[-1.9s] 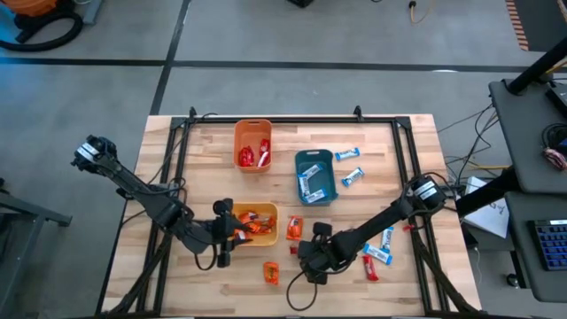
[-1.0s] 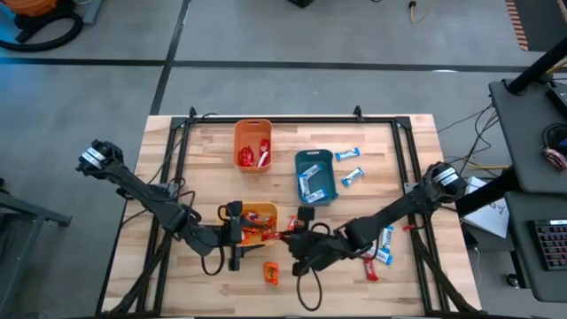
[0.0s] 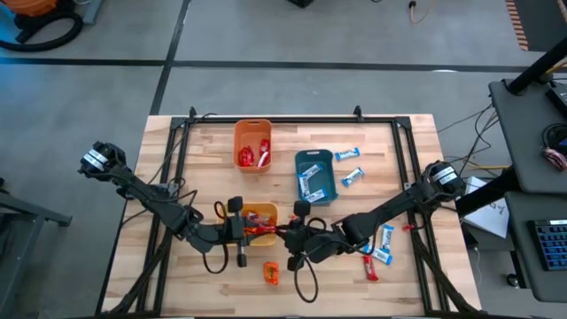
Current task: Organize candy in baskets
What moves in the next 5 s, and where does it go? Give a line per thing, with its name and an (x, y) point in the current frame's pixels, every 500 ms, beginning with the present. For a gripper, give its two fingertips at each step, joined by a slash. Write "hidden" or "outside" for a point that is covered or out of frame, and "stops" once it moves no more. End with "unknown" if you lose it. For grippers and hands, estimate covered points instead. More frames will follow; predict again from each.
red candy bar: (268, 229) (264, 215) (252, 175) (252, 167) (253, 159) stops
robot's left gripper: (270, 227)/(270, 229) (270, 217)/(270, 220) (256, 166)/(257, 168) (249, 149)/(250, 150) (250, 148)/(251, 151) (248, 146)/(252, 153) (249, 145)/(253, 152) (252, 150)/(254, 159) stops
robot's right gripper: (274, 229)/(274, 228) (277, 223)/(280, 213) (299, 206)/(304, 195) (299, 207)/(304, 196) (312, 204)/(318, 194) (331, 191)/(337, 181) (355, 172)/(362, 164) (360, 184)/(360, 174) (355, 180)/(354, 171) stops

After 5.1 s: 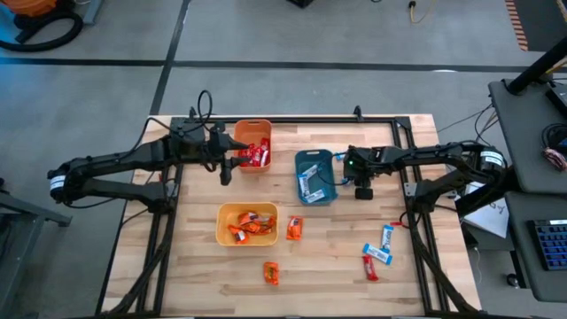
blue and white candy bar: (353, 176) (351, 175) (348, 175) (347, 177) (346, 181) (345, 186) (345, 192) (345, 193) (345, 193) (345, 192) (346, 189)
robot's right gripper: (355, 181)/(355, 176) (356, 180)/(356, 180) (352, 173)/(352, 173) (353, 170)/(353, 170) (355, 179)/(355, 179) (352, 196)/(352, 196) (346, 196)/(346, 195) (345, 198)/(345, 198) (344, 199)/(348, 194) (341, 200)/(350, 193) (345, 197)/(350, 194)

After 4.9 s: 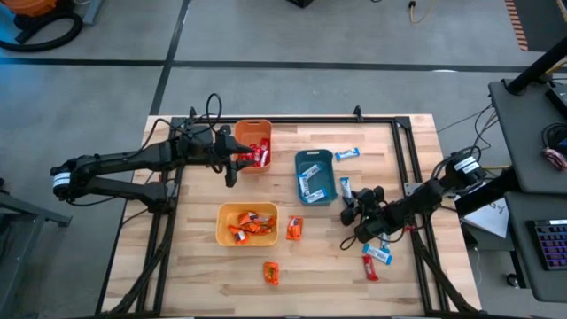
blue and white candy bar: (346, 189) (344, 189) (343, 186) (343, 175) (330, 174) (329, 177) (327, 181) stops
robot's left gripper: (254, 152)/(256, 161) (254, 153)/(256, 162) (254, 153)/(256, 162) (254, 153)/(256, 162) (256, 151)/(258, 160) (260, 162)/(261, 172) (262, 166)/(262, 175) (268, 174)/(268, 184) (270, 190)/(269, 200) (269, 203)/(268, 213) (272, 216)/(270, 227)
robot's right gripper: (344, 198)/(351, 193) (346, 196)/(347, 195) (345, 192)/(346, 192) (346, 182)/(346, 182) (334, 181)/(334, 180) (321, 183)/(322, 182) (319, 185)/(324, 181) (314, 199)/(319, 194) (331, 234)/(335, 228) (356, 261)/(361, 255) (367, 275)/(374, 267)

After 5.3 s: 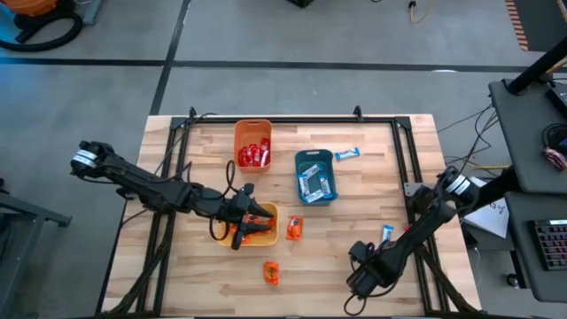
red candy bar: hidden hidden hidden (315, 227) (303, 218) (302, 217) (303, 216) (279, 183) (254, 151) (249, 147) (248, 149)
robot's left gripper: (273, 217)/(272, 228) (274, 218)/(273, 229) (281, 221)/(280, 232) (290, 222)/(288, 233) (298, 208)/(297, 223) (301, 209)/(301, 220) (303, 214)/(303, 216) (294, 200)/(294, 200) (262, 151)/(262, 151) (251, 135)/(252, 136) (251, 136)/(254, 140)
robot's right gripper: (368, 273)/(373, 267) (371, 269)/(371, 269) (341, 258)/(341, 257) (314, 226)/(314, 225) (305, 220)/(305, 219) (304, 219)/(304, 218) (304, 221)/(305, 217) (307, 214)/(312, 204) stops

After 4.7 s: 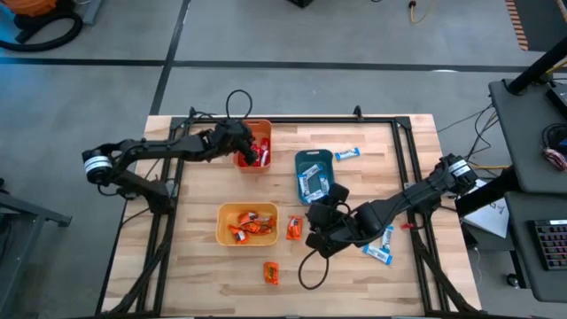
robot's left gripper: (251, 137)/(253, 139) (250, 135)/(254, 140) (260, 154)/(263, 158) (261, 177)/(262, 183) (252, 190)/(252, 198) (249, 191)/(249, 199) (245, 180)/(246, 187) (243, 173)/(245, 181) stops
robot's right gripper: (307, 213)/(312, 202) (312, 204)/(317, 194) (328, 176)/(333, 166) (334, 163)/(335, 154) (345, 161)/(346, 156) (348, 154)/(348, 148) (351, 155)/(353, 145) (351, 156)/(354, 146) (351, 157)/(352, 151) (354, 152)/(354, 152) (353, 141)/(353, 141)

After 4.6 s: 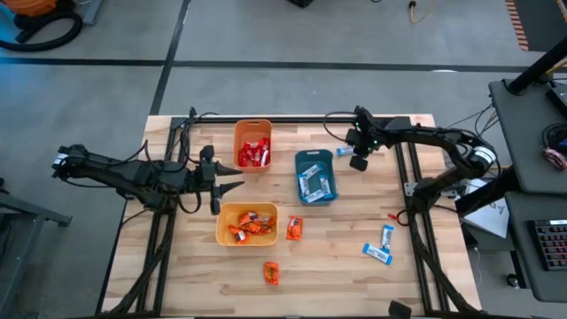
blue and white candy bar: (348, 150) (348, 150) (349, 150) (349, 151) (352, 155) (356, 159) (359, 164) (351, 172) stops
robot's right gripper: (354, 150)/(354, 150) (351, 140)/(351, 140) (354, 145)/(354, 145) (356, 147)/(356, 147) (368, 161)/(368, 161) (375, 154)/(375, 154) (372, 159)/(372, 159) (363, 171)/(363, 171) (362, 168)/(362, 168) (361, 172)/(361, 172) (359, 177)/(359, 177)

